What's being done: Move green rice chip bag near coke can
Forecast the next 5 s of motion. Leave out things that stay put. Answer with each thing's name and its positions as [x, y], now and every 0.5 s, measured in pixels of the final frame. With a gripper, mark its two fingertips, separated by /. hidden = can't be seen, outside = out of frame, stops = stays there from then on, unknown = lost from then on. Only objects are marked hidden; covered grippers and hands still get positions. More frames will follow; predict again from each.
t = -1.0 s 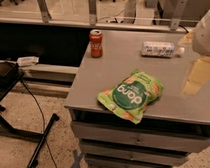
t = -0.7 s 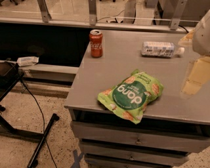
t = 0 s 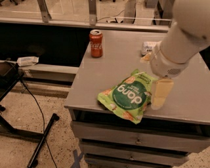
green rice chip bag: [131, 95] [130, 94] [129, 91] [130, 90] [131, 89] stops
robot gripper with yellow fingers: [140, 61]/[156, 108] [124, 72]/[141, 111] [125, 80]/[136, 104] [125, 80]/[135, 102] [126, 81]/[134, 99] [127, 81]/[134, 97] stops

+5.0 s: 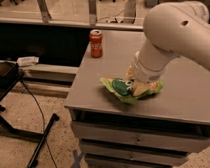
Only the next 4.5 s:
green rice chip bag: [131, 88] [136, 72] [141, 52] [135, 50] [127, 55] [119, 56] [111, 57] [105, 58] [103, 59] [103, 62]
robot gripper with yellow fingers: [127, 81]/[133, 96] [132, 64]/[138, 78] [139, 43]/[144, 57] [133, 40]/[138, 55] [124, 48]/[130, 60] [116, 48]/[122, 60] [108, 49]/[114, 61] [102, 50]/[109, 62] [100, 52]/[107, 63] [96, 44]/[112, 69]

